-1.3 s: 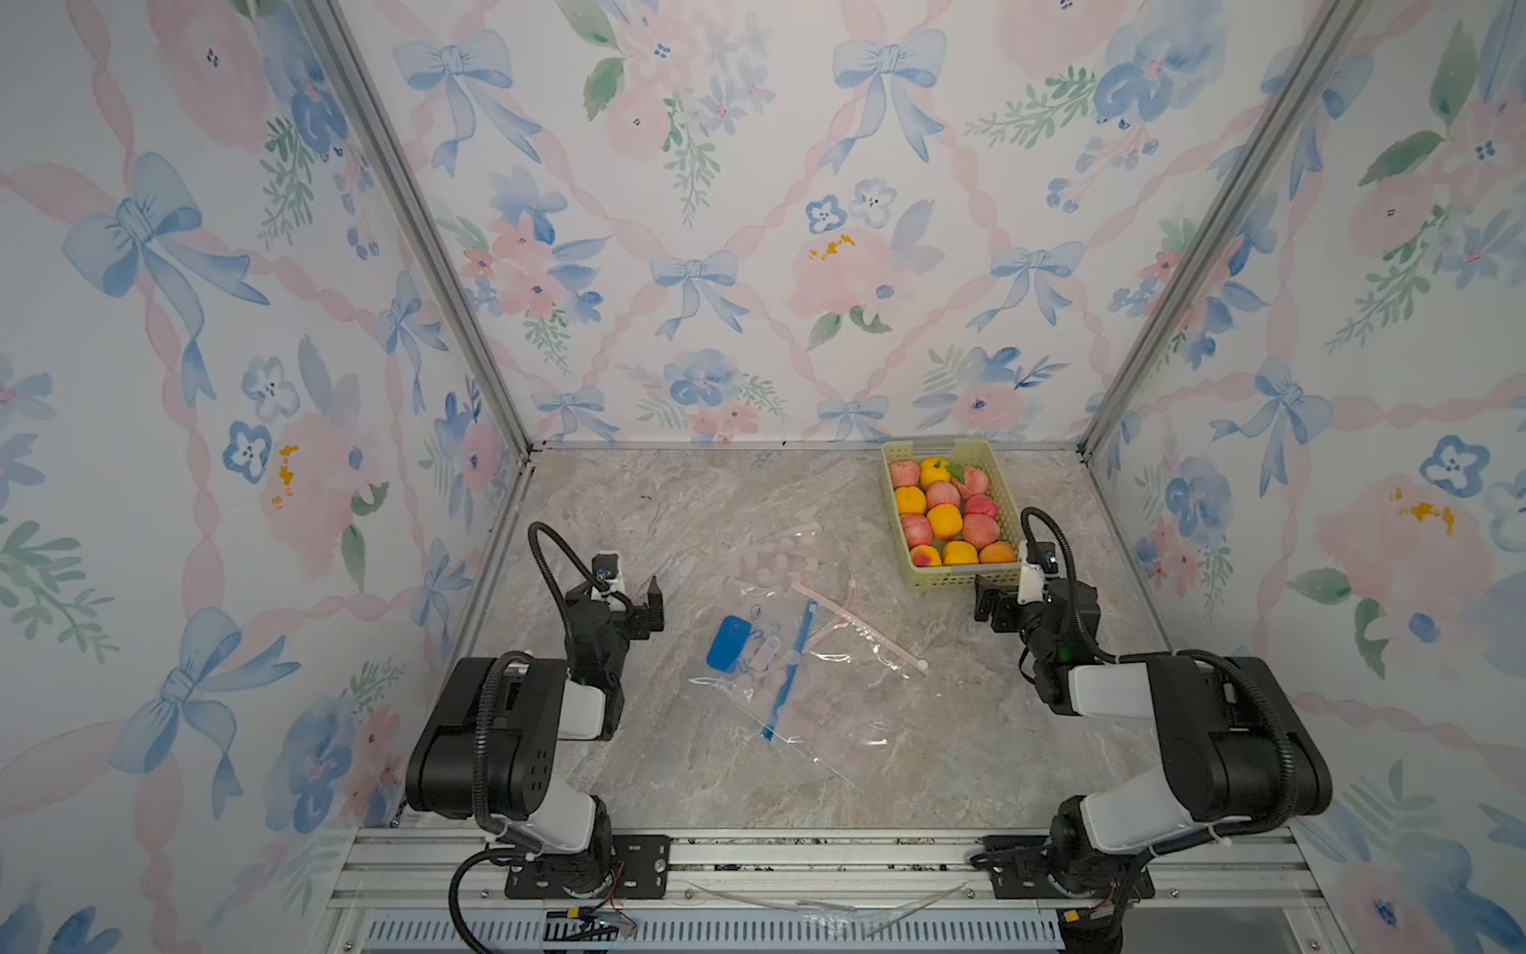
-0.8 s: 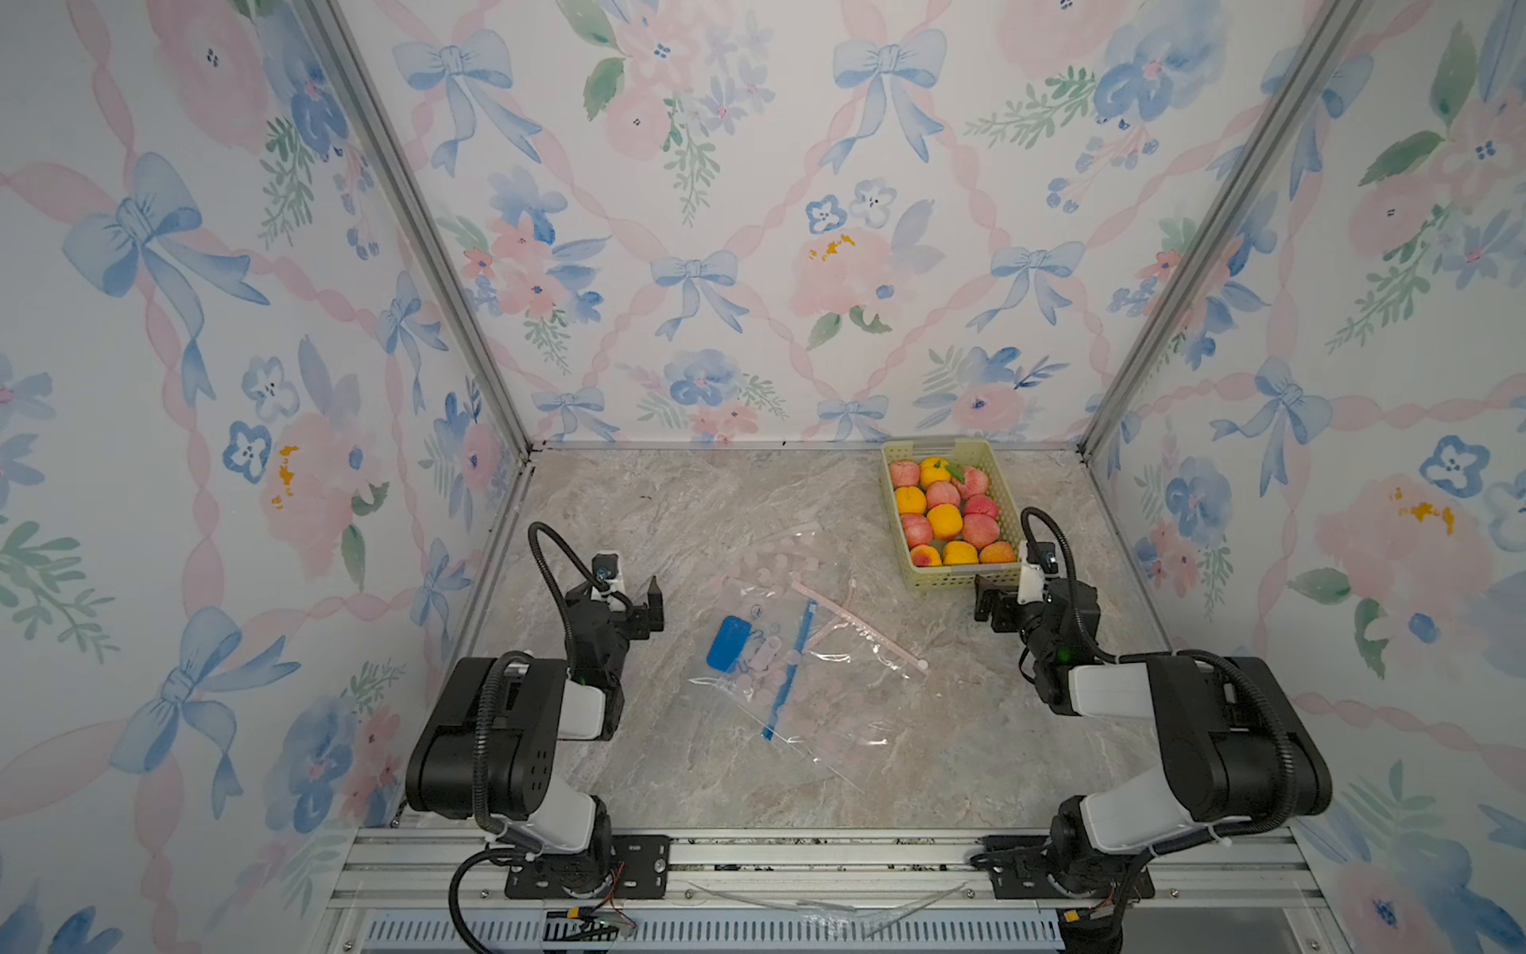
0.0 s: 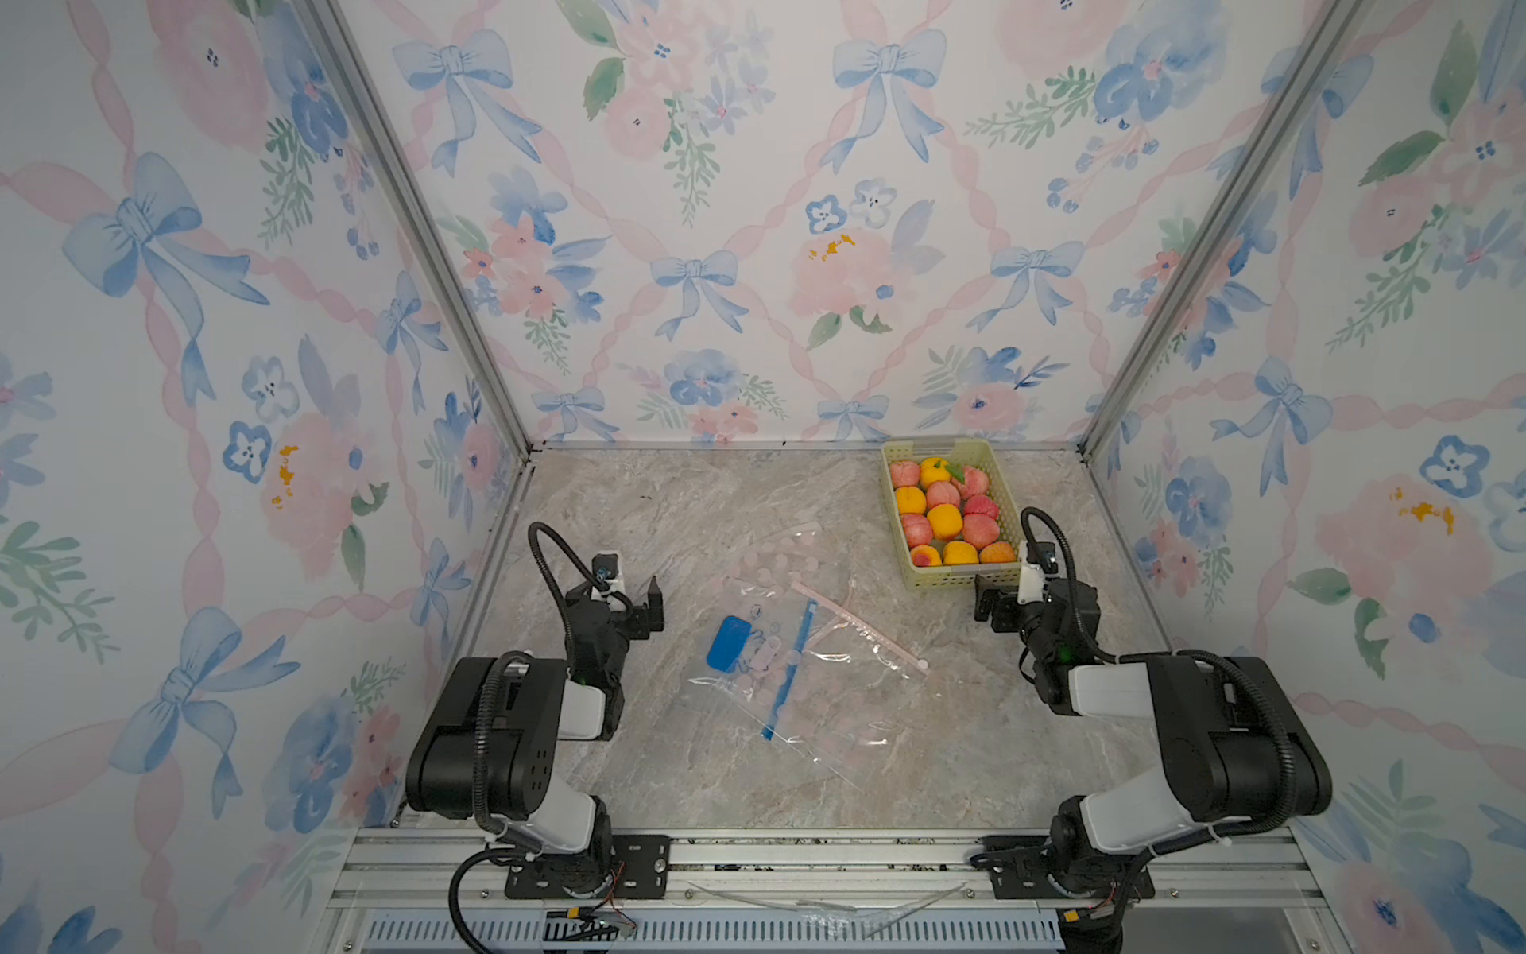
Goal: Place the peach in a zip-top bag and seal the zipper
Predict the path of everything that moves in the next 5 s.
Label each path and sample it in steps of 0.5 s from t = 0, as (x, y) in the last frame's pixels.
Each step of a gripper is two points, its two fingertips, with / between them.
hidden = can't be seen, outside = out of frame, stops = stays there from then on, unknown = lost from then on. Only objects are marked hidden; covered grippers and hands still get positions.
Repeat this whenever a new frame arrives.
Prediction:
clear zip-top bag with pink zipper: (825, 670) (825, 670) (825, 670) (825, 670) (825, 670) (825, 672) (825, 680) (822, 683) (815, 679) (807, 653) (798, 639)
robot's left gripper: (598, 579)/(656, 581) (596, 565)/(657, 566) (640, 586)/(700, 584) (683, 667)/(741, 673) (720, 682)/(765, 693) (724, 688)/(765, 698) (726, 681)/(760, 688) (726, 662)/(755, 668) (732, 651)/(756, 657) (729, 641)/(757, 645) (759, 576)/(805, 579)
robot's right gripper: (976, 578)/(1030, 578) (983, 557)/(1041, 558) (941, 593)/(1001, 587) (894, 656)/(940, 648) (878, 645)/(917, 639) (874, 653)/(906, 649) (874, 665)/(899, 664) (895, 666)/(920, 670) (861, 677)/(873, 678) (865, 656)/(866, 656) (885, 641)/(887, 640)

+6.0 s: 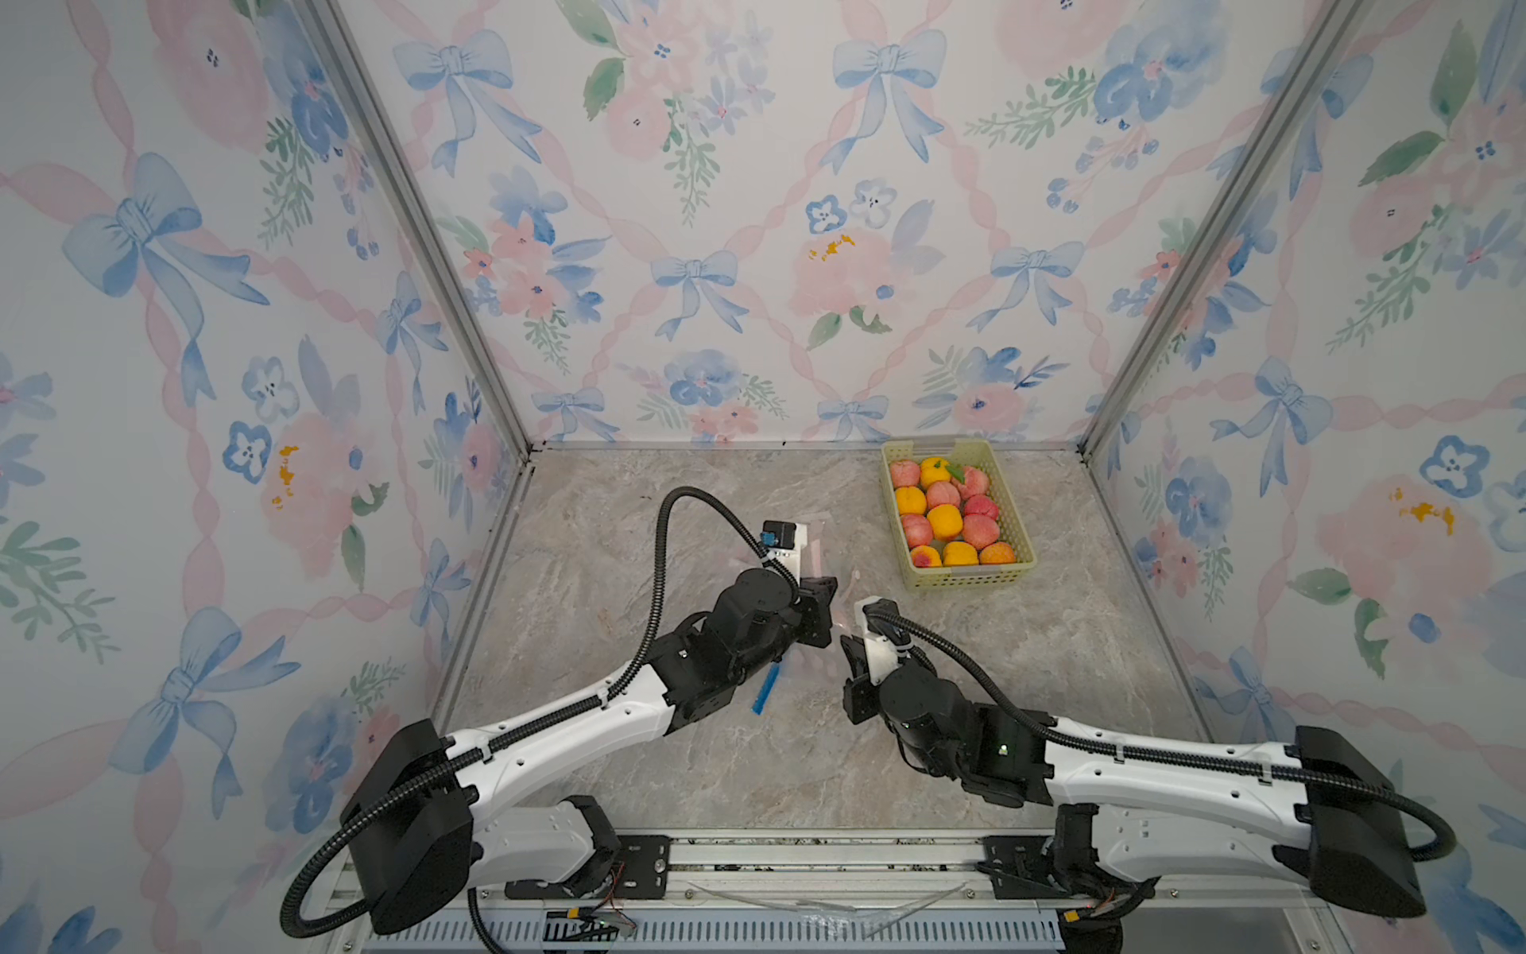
robot's left gripper: (833, 581)/(837, 582) (819, 570)/(820, 571) (823, 579)/(824, 580) (831, 598)/(832, 599) (840, 610)/(841, 611) stops
robot's right gripper: (842, 640)/(843, 639) (850, 647)/(877, 634) (834, 681)/(857, 667) (816, 660)/(834, 646) (813, 662)/(826, 649) (822, 660)/(828, 653) (825, 658)/(830, 652) (824, 658)/(828, 653) (818, 653)/(823, 649) (812, 639)/(815, 637) (810, 643)/(819, 634)

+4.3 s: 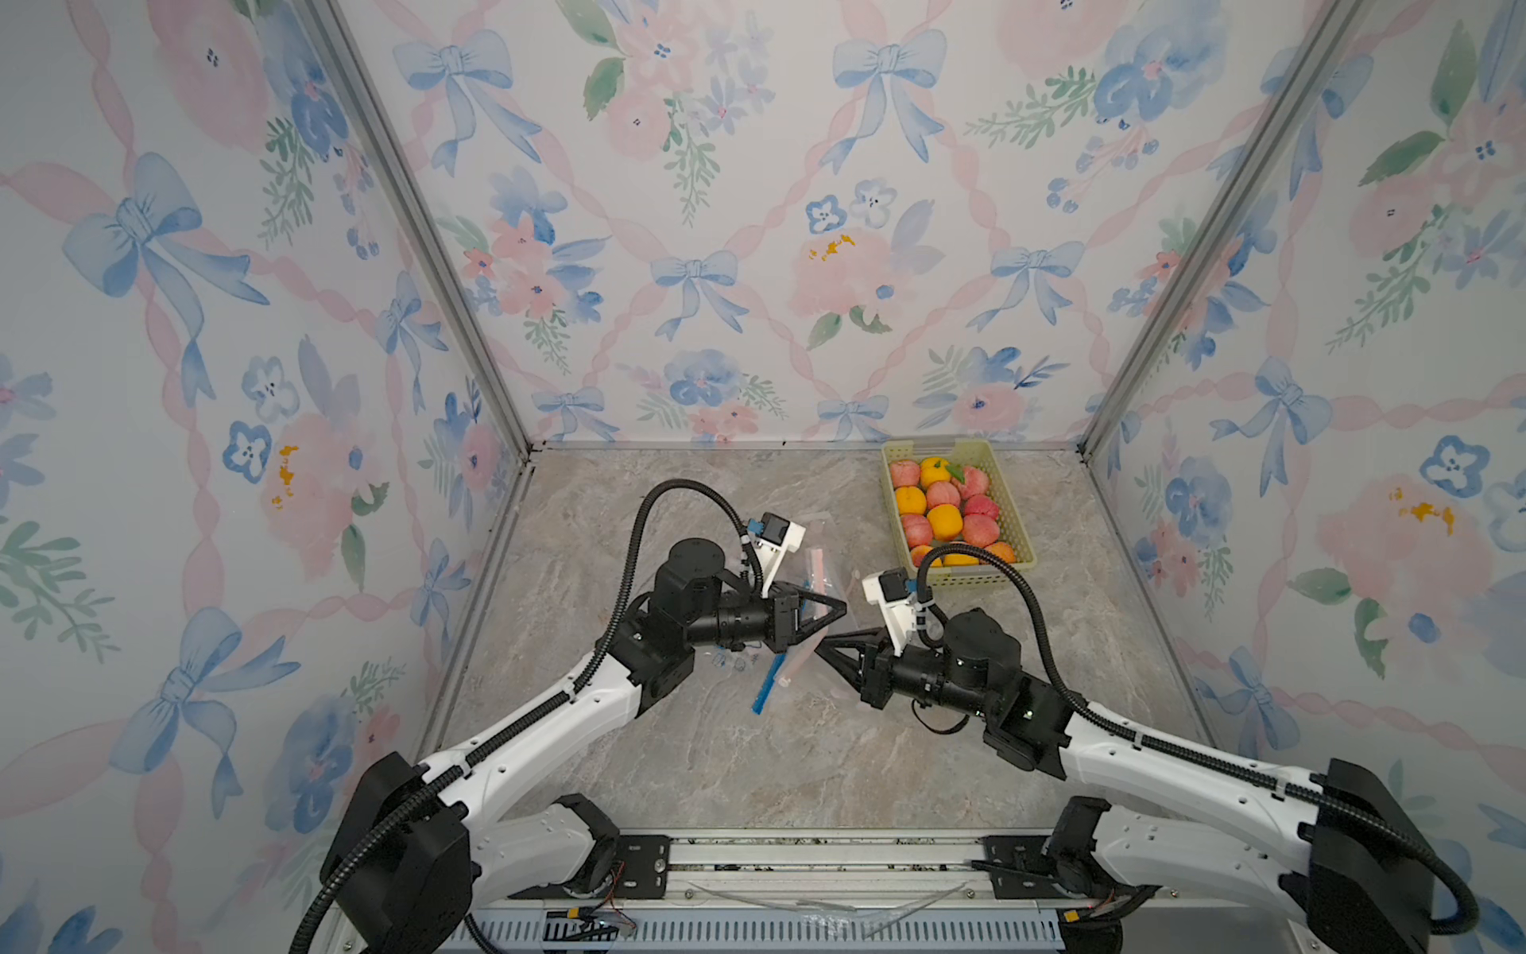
clear zip-top bag with pink zipper: (770, 615) (773, 615) (780, 618) (803, 628) (830, 632) (831, 632) (817, 616) (802, 598) (787, 584) (780, 596) (782, 601)
robot's left gripper: (844, 609)/(845, 610) (843, 607)/(845, 608) (842, 605)/(842, 605) (805, 596)/(828, 604) (789, 627)/(823, 653) (818, 643)/(843, 664) (823, 620)/(839, 630) (799, 597)/(800, 598) (771, 587)/(773, 588) (773, 593)/(775, 593) (780, 601)/(782, 601)
robot's right gripper: (816, 645)/(819, 642) (809, 640)/(818, 632) (811, 639)/(814, 635) (835, 632)/(836, 632) (857, 630)/(858, 630) (852, 633)/(853, 633) (839, 635)/(840, 635) (846, 634)/(847, 633) (824, 620)/(838, 620) (777, 620)/(820, 623) (783, 609)/(829, 620)

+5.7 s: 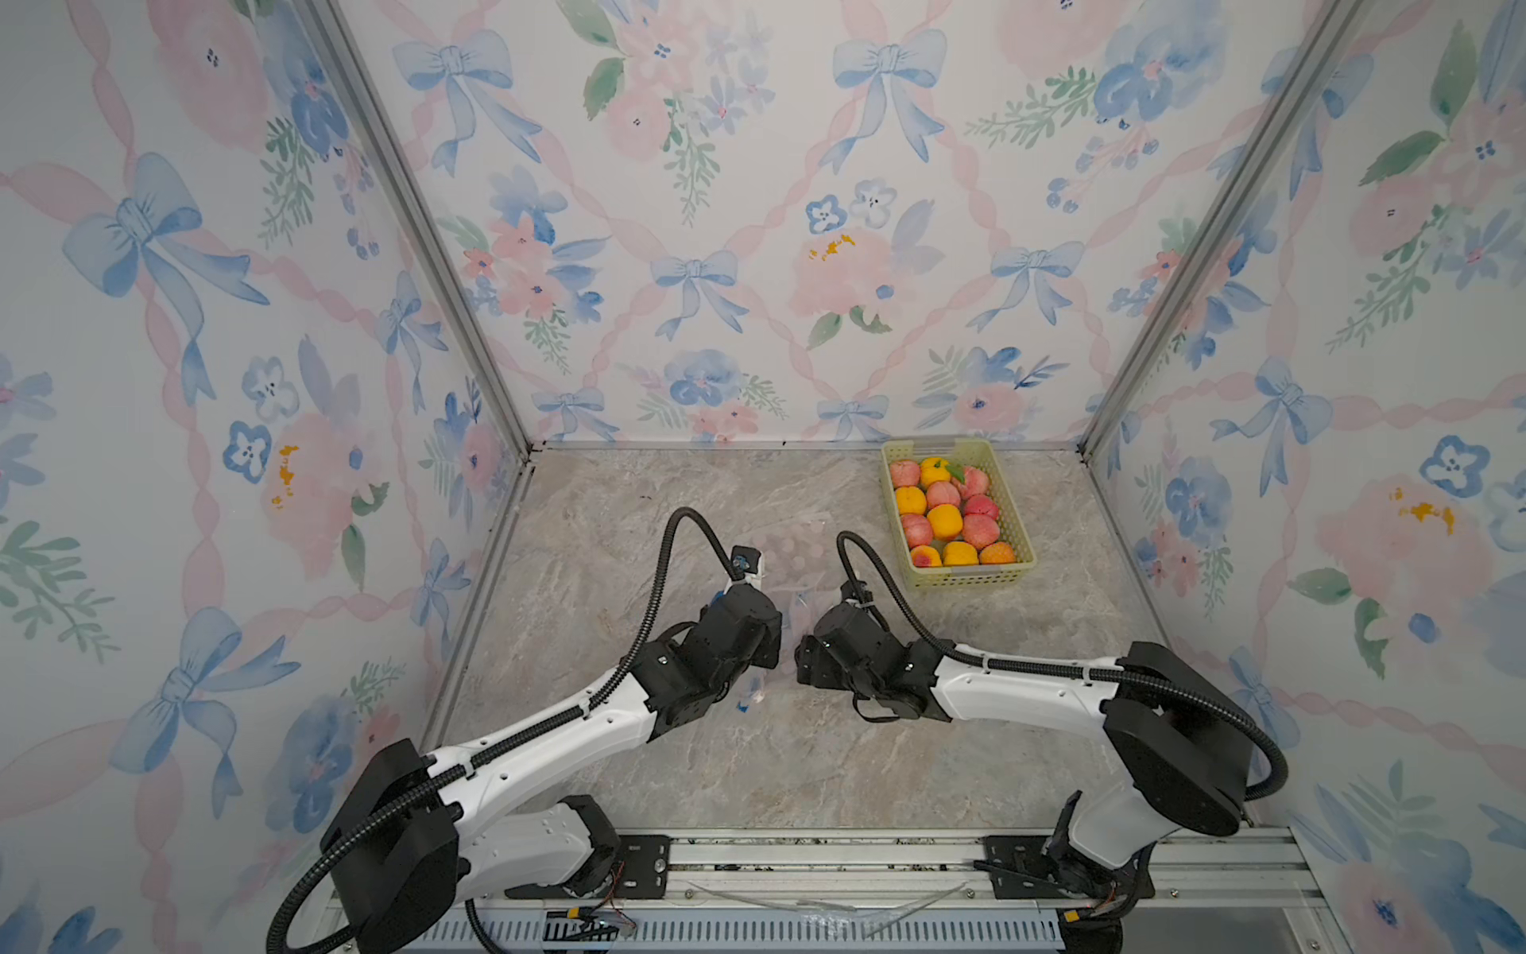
clear zip-top bag with pink zipper: (777, 622) (777, 619) (785, 604) (777, 598) (745, 580) (745, 582) (772, 601) stops
green basket of fruit: (954, 513) (954, 513) (954, 513) (952, 517) (941, 539) (923, 575) (916, 591) stops
yellow-red peach: (925, 558) hidden (925, 558) hidden hidden hidden (906, 653) hidden (901, 653) (908, 650) (917, 624)
yellow-orange peach: (961, 553) (961, 553) hidden hidden hidden hidden hidden hidden (947, 649) stops
robot's left gripper: (762, 609)/(764, 609) (768, 607)/(769, 607) (765, 595)/(766, 595) (758, 576)/(759, 576) (714, 559)/(715, 559) (716, 572)/(717, 572) (748, 590)/(749, 590) stops
robot's right gripper: (796, 654)/(842, 659) (812, 624)/(855, 626) (944, 558)/(974, 569) (917, 548)/(945, 552) (897, 589)/(923, 589) (894, 654)/(923, 653) (898, 633)/(930, 634) (891, 655)/(926, 653) (881, 649)/(917, 647) (889, 647)/(919, 645) (905, 631)/(934, 629)

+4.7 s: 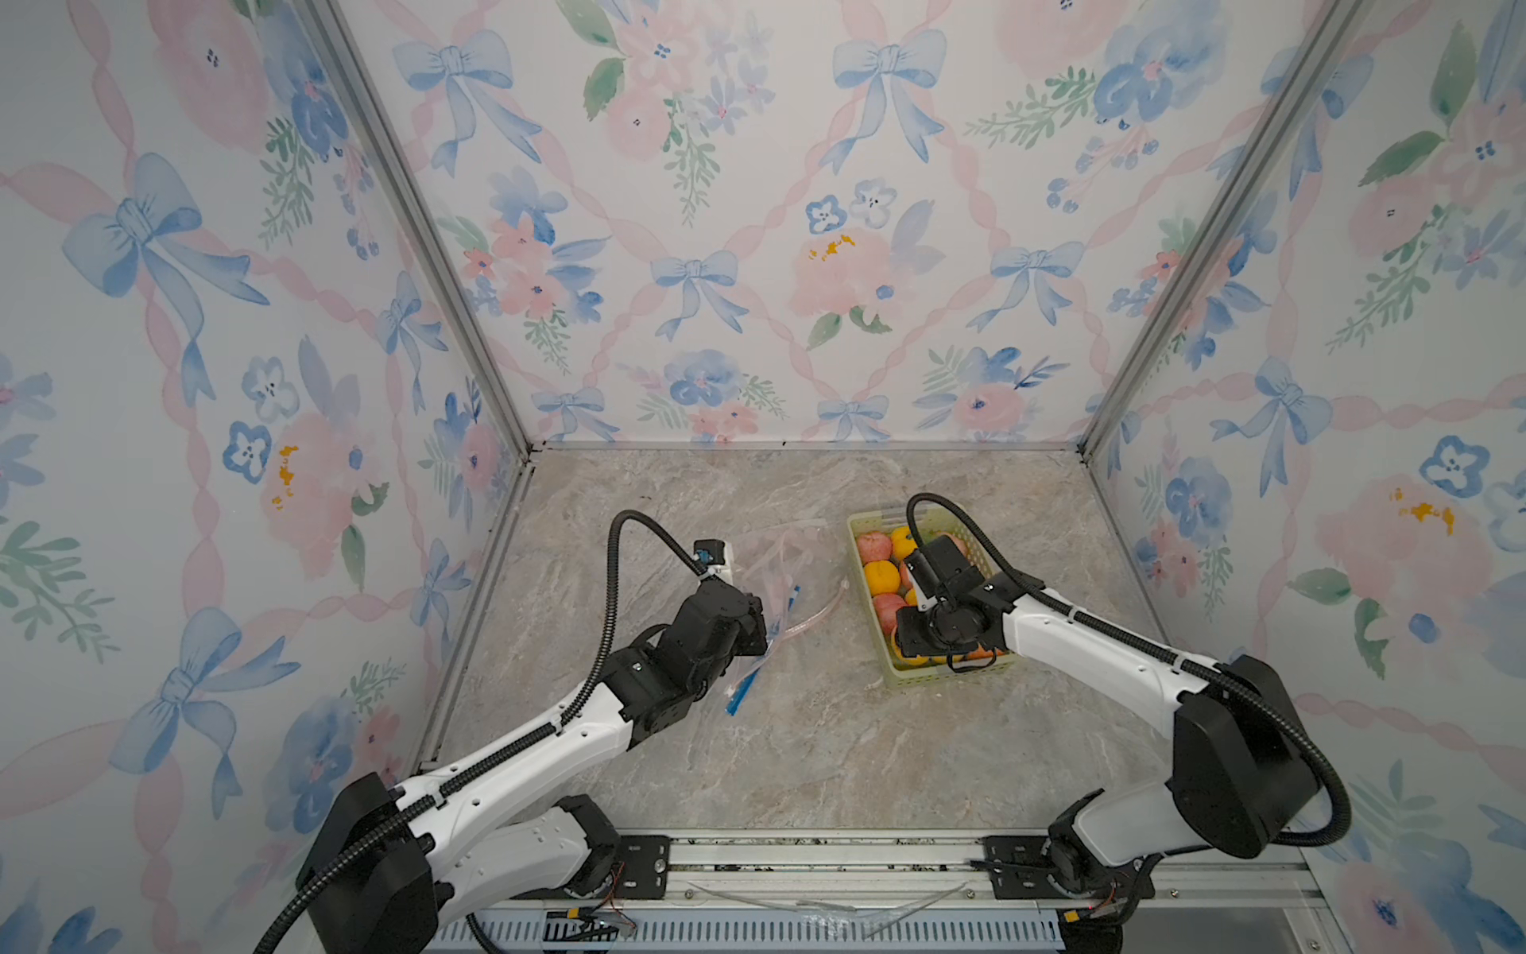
yellow-red peach: (911, 649) (920, 608) hidden hidden hidden (877, 584) (806, 589) (792, 587) (785, 606) (792, 611) (770, 642)
robot's left gripper: (750, 598)/(752, 598) (750, 598)/(752, 598) (751, 598)/(753, 598) (754, 598)/(755, 598) (755, 599)/(756, 599) (762, 582)/(763, 582) (770, 584)/(772, 584) (767, 584)/(769, 584) (781, 576)/(782, 576) (783, 578)/(785, 578) (775, 594)/(776, 594)
robot's right gripper: (898, 640)/(927, 639) (906, 620)/(934, 620) (905, 600)/(932, 602) (894, 591)/(932, 596) (896, 595)/(928, 599) (863, 590)/(895, 589) (786, 598)/(815, 591) (770, 594)/(799, 588) (754, 629)/(785, 614) (769, 622)/(818, 607) (767, 613)/(810, 605)

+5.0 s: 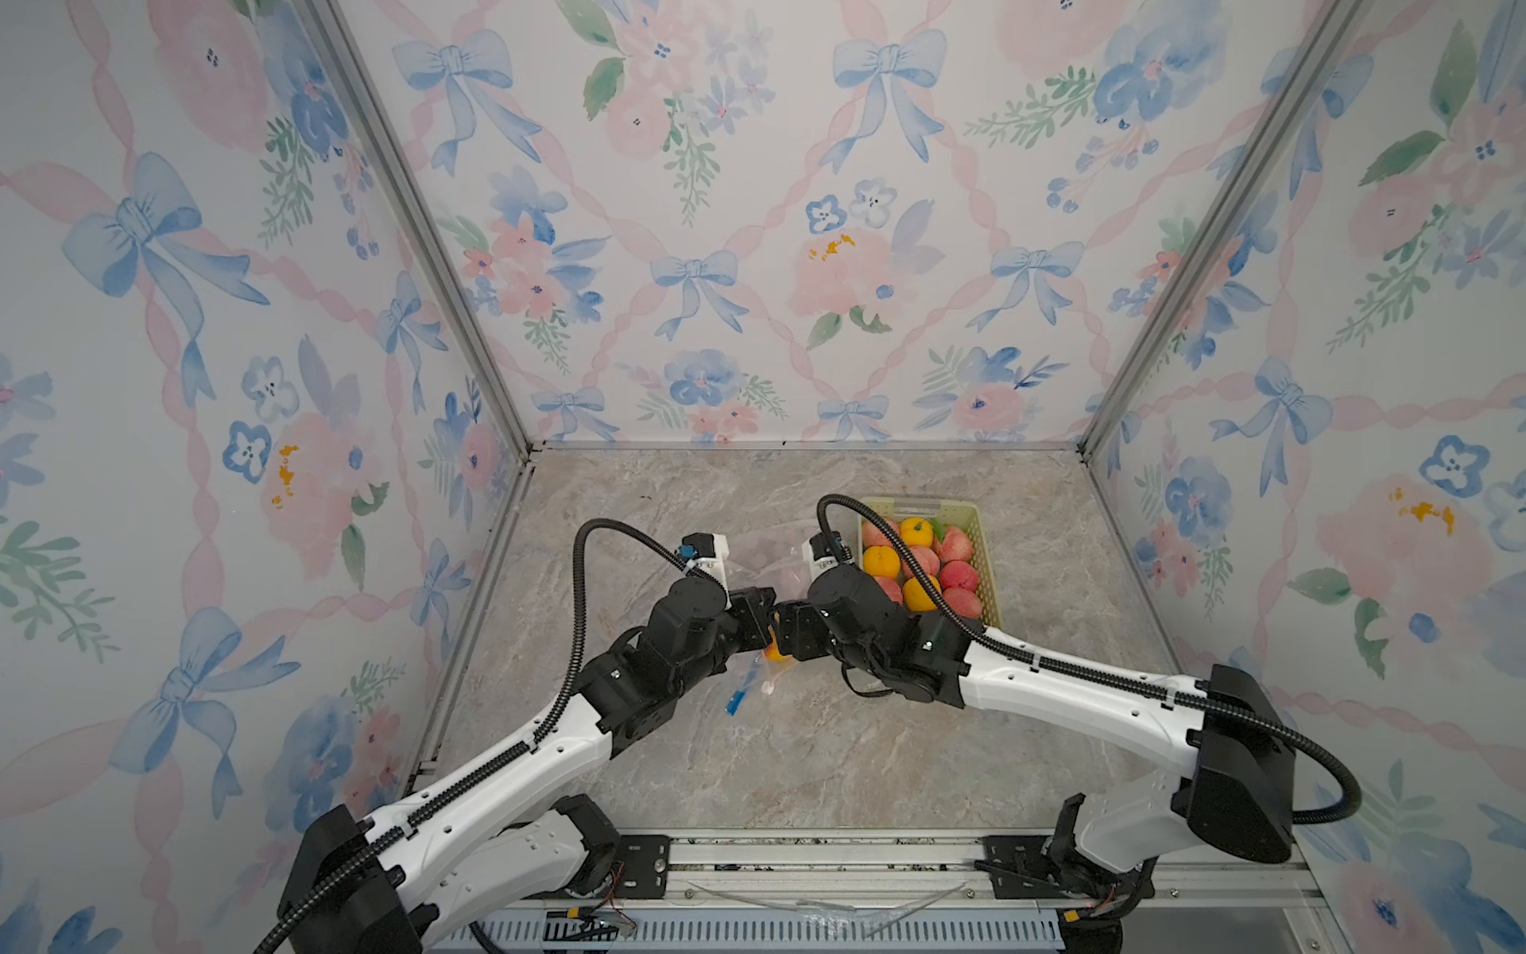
yellow-orange peach: hidden (928, 632) hidden hidden hidden (928, 632) (928, 632) (928, 632) hidden hidden (796, 594)
robot's left gripper: (775, 594)/(776, 594) (774, 591)/(776, 591) (746, 591)/(748, 590) (746, 582)/(747, 582) (749, 585)/(751, 585) (752, 581)/(753, 581) (753, 576)/(755, 576) (758, 578)/(760, 578) (757, 577)/(759, 577) (770, 581)/(771, 581) (773, 582)/(774, 582)
robot's right gripper: (767, 613)/(810, 605) (760, 612)/(779, 611) (769, 578)/(801, 580) (764, 602)/(801, 598) (813, 584)/(848, 583) (915, 610)/(951, 620) (917, 622)/(959, 629) (905, 631)/(947, 634) (900, 621)/(933, 620) (809, 610)/(839, 599) (782, 602)/(812, 593)

